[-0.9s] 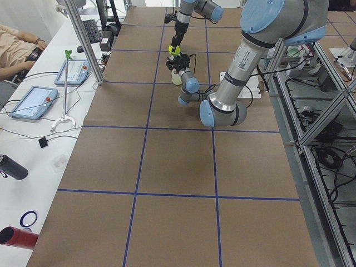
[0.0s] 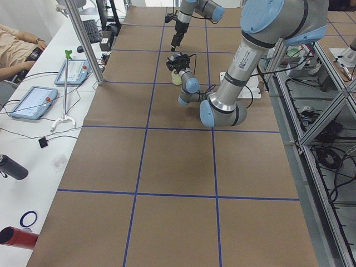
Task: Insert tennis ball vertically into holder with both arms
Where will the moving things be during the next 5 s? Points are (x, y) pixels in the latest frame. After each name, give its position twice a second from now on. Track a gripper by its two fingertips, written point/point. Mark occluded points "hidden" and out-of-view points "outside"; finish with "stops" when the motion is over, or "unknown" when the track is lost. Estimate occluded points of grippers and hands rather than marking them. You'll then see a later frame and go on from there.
robot's left gripper: (168, 58)/(180, 54) (168, 58)/(180, 54) (169, 53)/(181, 49) (168, 47)/(180, 43) (156, 50)/(169, 46) (139, 63)/(152, 59) (112, 96)/(126, 90) (85, 125)/(103, 118) (83, 156)/(103, 146) (86, 188)/(106, 174) (86, 221)/(106, 202)
robot's right gripper: (173, 51)/(177, 46) (173, 49)/(177, 44) (164, 38)/(168, 33) (155, 24)/(157, 18) (152, 12)/(153, 7) (155, 11)/(156, 6) (157, 11)/(158, 6) (164, 7)/(164, 1) (173, 5)/(172, 0) stops

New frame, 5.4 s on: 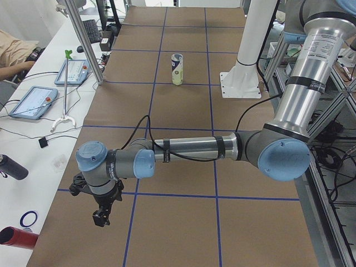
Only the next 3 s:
robot's left gripper: (108, 222)/(119, 200) (128, 202)/(130, 180) (132, 201)/(133, 179) (131, 200)/(133, 178) (133, 199)/(135, 178) (135, 201)/(137, 179) (136, 201)/(138, 180)

